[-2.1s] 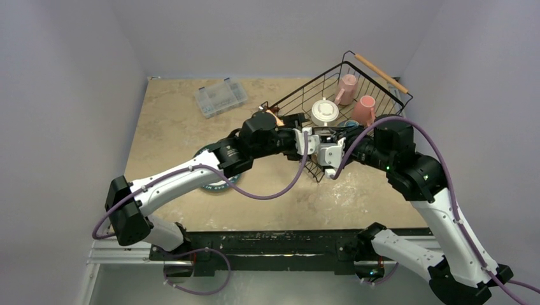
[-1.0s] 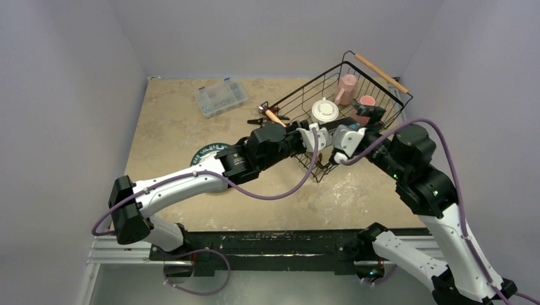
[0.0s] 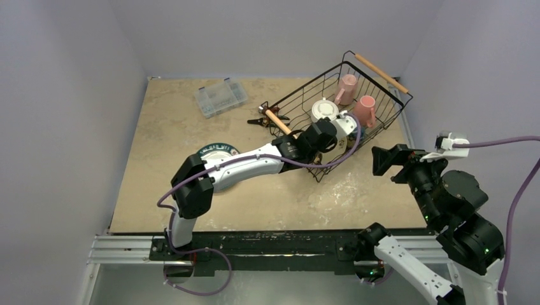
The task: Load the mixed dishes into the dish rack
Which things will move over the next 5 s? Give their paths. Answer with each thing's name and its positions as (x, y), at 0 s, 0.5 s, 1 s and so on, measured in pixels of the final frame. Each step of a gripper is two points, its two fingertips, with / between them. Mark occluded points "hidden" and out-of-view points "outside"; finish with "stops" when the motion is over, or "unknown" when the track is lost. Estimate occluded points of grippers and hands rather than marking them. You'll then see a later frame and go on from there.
black plate: (336, 139) (337, 148) (337, 149) (337, 151) stops
robot's left gripper: (320, 129)/(323, 133) (330, 140)/(333, 144) (322, 134)/(324, 137) (322, 138)/(325, 141) (323, 140)/(326, 143) (323, 144)/(325, 147) (323, 140)/(330, 151) (320, 139)/(329, 151) (323, 143)/(329, 153) (326, 145)/(333, 160) (309, 139)/(320, 155)
robot's right gripper: (375, 147)/(405, 149) (371, 148)/(401, 152) (368, 149)/(398, 152) (366, 150)/(396, 153) (365, 150)/(395, 153) (364, 150)/(393, 153) (364, 150)/(393, 152) (359, 149)/(388, 150) (349, 150)/(376, 152) (350, 151)/(377, 153) (353, 152)/(380, 154)

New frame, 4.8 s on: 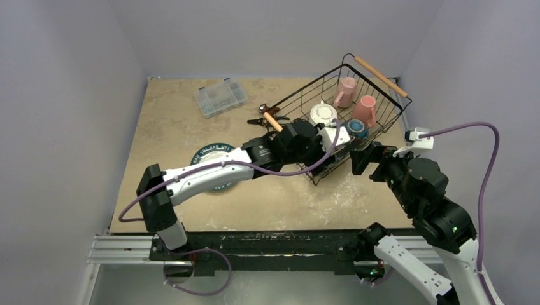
white plate with green rim: (217, 167) (217, 167) (217, 167) (217, 167) (217, 167) (217, 164) (208, 159) (218, 130) (262, 114) (312, 106) (336, 127)
robot's left gripper: (326, 147)/(333, 163) (224, 140)/(243, 146) (193, 184)/(212, 176) (202, 197)/(211, 181) (202, 188)/(206, 177) (201, 181)/(201, 181) (185, 173)/(185, 173) (178, 141)/(178, 141) (238, 104)/(238, 104) (298, 88)/(298, 88) (319, 109)/(319, 109)
robot's right gripper: (353, 151)/(380, 154) (353, 154)/(379, 156) (346, 154)/(371, 156) (347, 155)/(371, 156) (348, 154)/(373, 155) (349, 153)/(374, 154) (350, 152)/(374, 154) (350, 152)/(374, 154) (350, 151)/(375, 152) (364, 150)/(388, 154) (380, 153)/(402, 160)

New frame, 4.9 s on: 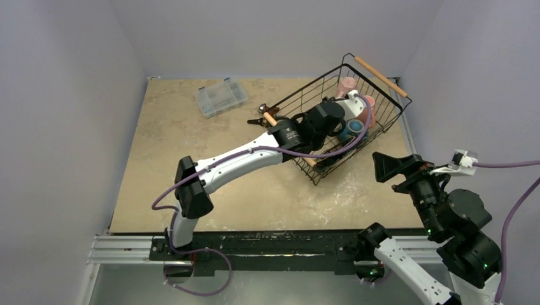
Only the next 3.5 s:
white plate with green rim: (336, 126) (336, 137) (336, 147) stops
robot's left gripper: (318, 106)/(318, 106) (324, 122)/(324, 122) (323, 131)/(323, 131) (326, 139)/(329, 145) (328, 141)/(338, 155) (304, 123)/(320, 140) (183, 124)/(204, 134) (130, 150)/(144, 156)
robot's right gripper: (376, 152)/(399, 158) (394, 155)/(414, 163) (394, 154)/(414, 163) (394, 154)/(414, 163) (393, 154)/(413, 163) (384, 152)/(406, 160) (380, 152)/(405, 157) (390, 151)/(415, 154)

